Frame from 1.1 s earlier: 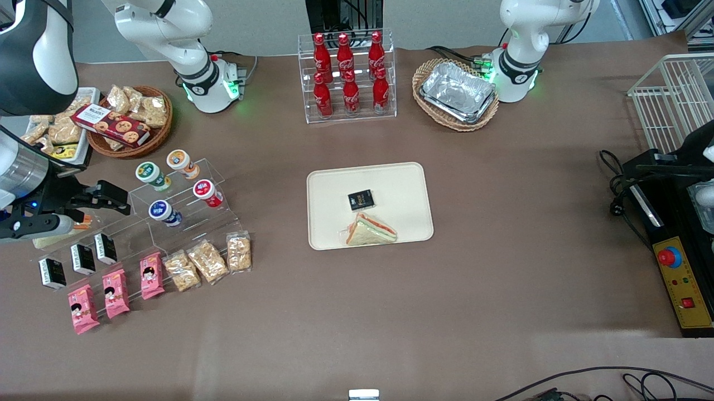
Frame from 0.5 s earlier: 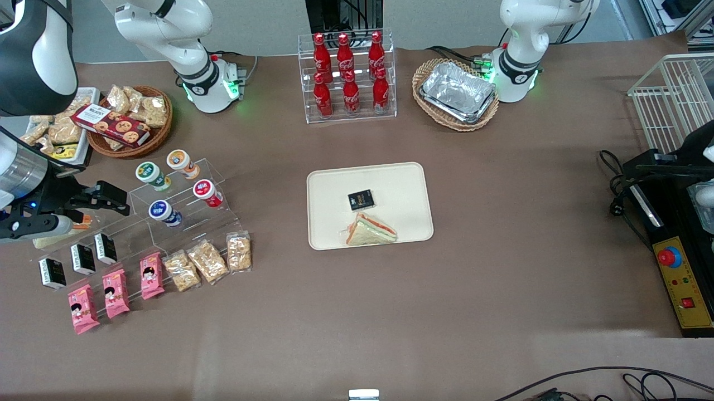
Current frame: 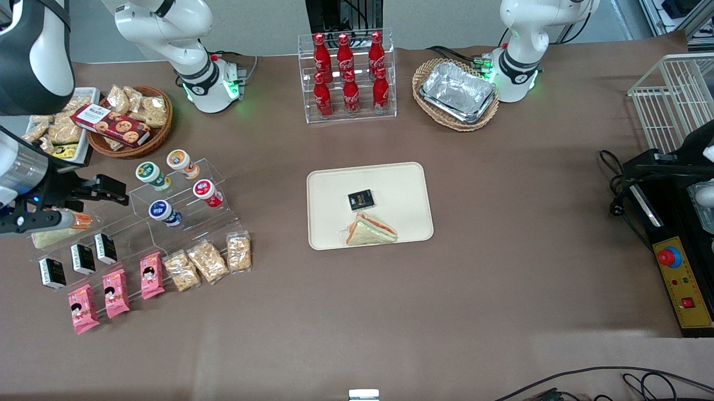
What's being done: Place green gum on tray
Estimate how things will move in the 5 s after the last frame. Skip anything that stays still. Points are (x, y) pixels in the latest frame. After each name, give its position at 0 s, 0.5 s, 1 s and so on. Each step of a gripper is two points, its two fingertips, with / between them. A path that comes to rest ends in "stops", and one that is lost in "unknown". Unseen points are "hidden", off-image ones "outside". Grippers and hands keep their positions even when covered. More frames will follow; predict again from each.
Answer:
green-lidded gum bottle: (153, 176) (153, 176) (153, 176) (153, 176) (153, 176) (153, 176) (153, 176) (153, 175) (142, 173) (130, 172) (169, 174)
gripper: (86, 206)/(126, 200) (92, 177)/(129, 175) (122, 149)/(151, 161) (122, 151)/(147, 166) (136, 159)/(158, 174) (136, 163)/(157, 178) (139, 168)/(160, 183) (145, 172)/(160, 182) (145, 175)/(158, 184) (122, 170)/(136, 179) (138, 171)/(154, 178)

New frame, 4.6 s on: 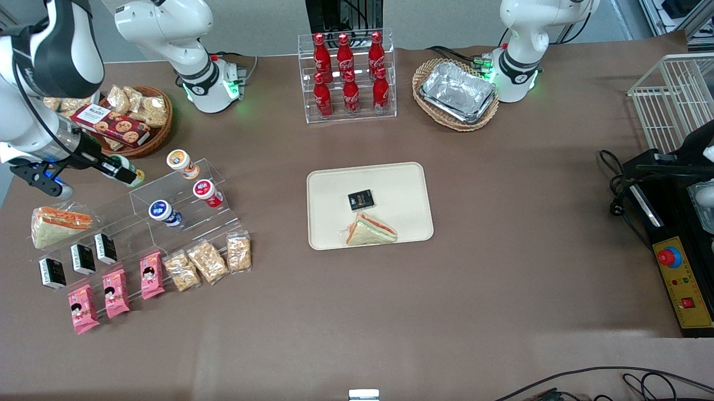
green-lidded gum bottle: (127, 172) (182, 175) (241, 180) (300, 191) (319, 192) (327, 188) stops
gripper: (119, 169)/(133, 178) (150, 171)/(166, 178) (240, 176)/(254, 185) (296, 190)/(309, 199) (312, 191)/(324, 198) (322, 184)/(334, 191) (317, 181)/(338, 193) (316, 181)/(339, 195) (281, 164)/(312, 175) (241, 162)/(281, 166) (148, 205)/(191, 200)

